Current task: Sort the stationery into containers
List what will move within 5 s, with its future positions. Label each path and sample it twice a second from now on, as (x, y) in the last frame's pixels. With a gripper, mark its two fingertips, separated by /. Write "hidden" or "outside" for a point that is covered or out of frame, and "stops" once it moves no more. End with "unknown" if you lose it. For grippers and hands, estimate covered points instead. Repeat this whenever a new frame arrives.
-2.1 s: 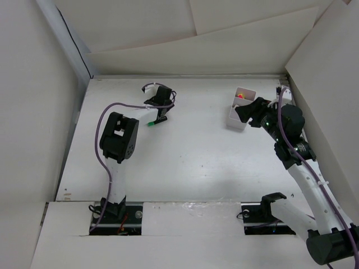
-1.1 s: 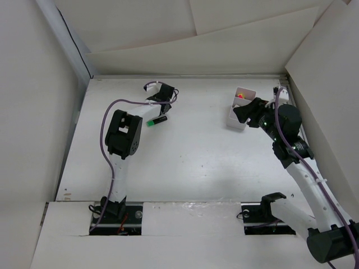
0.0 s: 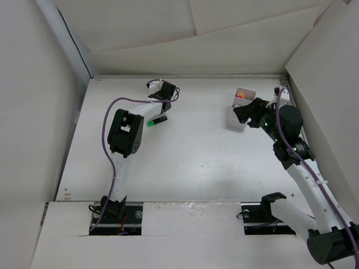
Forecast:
purple-capped highlighter: hidden hidden hidden hidden (195, 122) (200, 128) (206, 125) (223, 117) (240, 114) hidden hidden
robot's left gripper: (158, 110)/(162, 108) (158, 112)/(162, 110) (173, 106)/(178, 105) (186, 127)/(190, 127) (192, 128)/(196, 129) (197, 132)/(201, 133) (194, 130)/(204, 133) (189, 123)/(200, 125) (169, 130)/(180, 127) (156, 132)/(166, 128) (149, 135)/(158, 129)
robot's right gripper: (234, 108)/(245, 110) (226, 110)/(240, 112) (220, 111)/(233, 114) (208, 115)/(219, 119) (197, 117)/(206, 121) (197, 117)/(199, 118) (200, 114)/(201, 114) (227, 102)/(228, 103) (255, 99)/(257, 100) (254, 101)/(255, 103) (254, 103)/(255, 104)

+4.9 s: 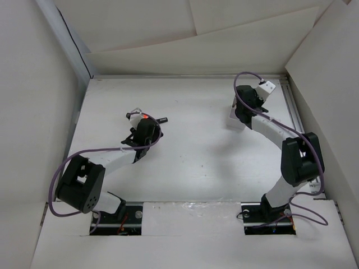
green-capped highlighter: (157, 122) (157, 122) (157, 122) (157, 122) (157, 122) (157, 122) (157, 121) (158, 120) (160, 119) (159, 124) (157, 133)
robot's left gripper: (149, 135)/(159, 130) (143, 135)/(151, 128) (142, 134)/(150, 128) (143, 132)/(150, 126) (143, 130)/(150, 124) (146, 126)/(153, 120) (150, 126)/(156, 119) (151, 123)/(157, 116) (155, 118)/(158, 115) (155, 120)/(157, 118) (153, 131)/(155, 129)
robot's right gripper: (254, 103)/(256, 104) (253, 102)/(254, 103) (252, 101)/(254, 102) (250, 100)/(256, 104) (241, 97)/(252, 104) (230, 103)/(242, 109) (229, 103)/(241, 108) (229, 104)/(241, 109) (239, 101)/(251, 107) (234, 104)/(249, 110) (217, 112)/(231, 116)

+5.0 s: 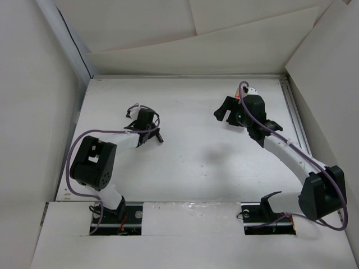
green-capped highlighter: (158, 134) (166, 131) (174, 129) (179, 137) (183, 143) (182, 139) (183, 140) (183, 139) (183, 138) (190, 133) (198, 125)
robot's left gripper: (154, 131)/(156, 129) (163, 129)/(166, 127) (171, 125)/(174, 124) (178, 132)/(179, 131) (182, 139)/(183, 138) (181, 134)/(182, 134) (182, 135)/(183, 134) (181, 133)/(182, 133) (181, 133)/(182, 133) (182, 134)/(183, 133) (177, 128)/(182, 128)
robot's right gripper: (215, 113)/(228, 116) (203, 119)/(203, 119) (187, 127)/(198, 127) (183, 126)/(192, 126) (184, 124)/(191, 124) (185, 125)/(190, 126) (184, 126)/(189, 127) (183, 131)/(187, 132) (182, 130)/(184, 130) (181, 129)/(182, 129) (193, 116)/(194, 117)

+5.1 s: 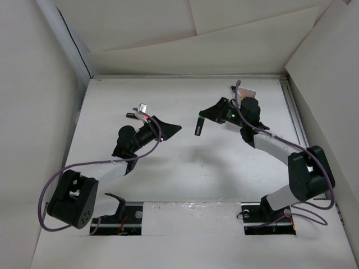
green-capped highlighter: (200, 123) (234, 115) hidden hidden hidden hidden (240, 117) (240, 117) (240, 117) hidden (240, 117)
orange-capped highlighter: (136, 117) (136, 117) (136, 117) (136, 117) (136, 117) (136, 117) (136, 117) (137, 115) (142, 124) (162, 130) (177, 134)
robot's left gripper: (175, 126)/(180, 126) (160, 130)/(169, 125) (148, 130)/(157, 124) (141, 131)/(150, 123) (133, 129)/(141, 120) (132, 123)/(139, 115) (132, 121)/(139, 113) (133, 120)/(138, 115) (140, 126)/(144, 123) (162, 132)/(167, 130) (175, 134)/(179, 134)
robot's right gripper: (200, 112)/(201, 113) (250, 97)/(252, 98) (256, 101)/(258, 103) (250, 102)/(253, 104) (246, 102)/(252, 105) (234, 95)/(247, 102) (225, 99)/(239, 104) (226, 99)/(240, 104) (215, 105)/(230, 109) (205, 115)/(206, 115) (183, 123)/(192, 124)

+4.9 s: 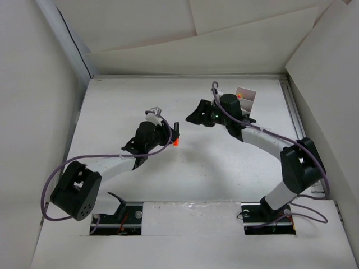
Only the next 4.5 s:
orange-capped highlighter: (176, 134) (179, 137) (184, 136) (204, 123) (234, 109) (242, 112) hidden hidden (240, 116) (240, 116)
robot's left gripper: (174, 134)/(179, 133) (179, 136)/(183, 136) (180, 137)/(183, 137) (174, 134)/(188, 137) (172, 134)/(185, 138) (172, 134)/(186, 138) (172, 134)/(185, 138) (169, 131)/(183, 136) (164, 133)/(178, 136) (166, 135)/(179, 139)
robot's right gripper: (186, 119)/(194, 121) (177, 128)/(185, 129) (179, 127)/(180, 127) (196, 116)/(197, 117) (247, 91)/(249, 92) (250, 100)/(252, 101) (246, 100)/(248, 101) (243, 95)/(253, 102) (241, 106)/(257, 117) (243, 122)/(258, 133)

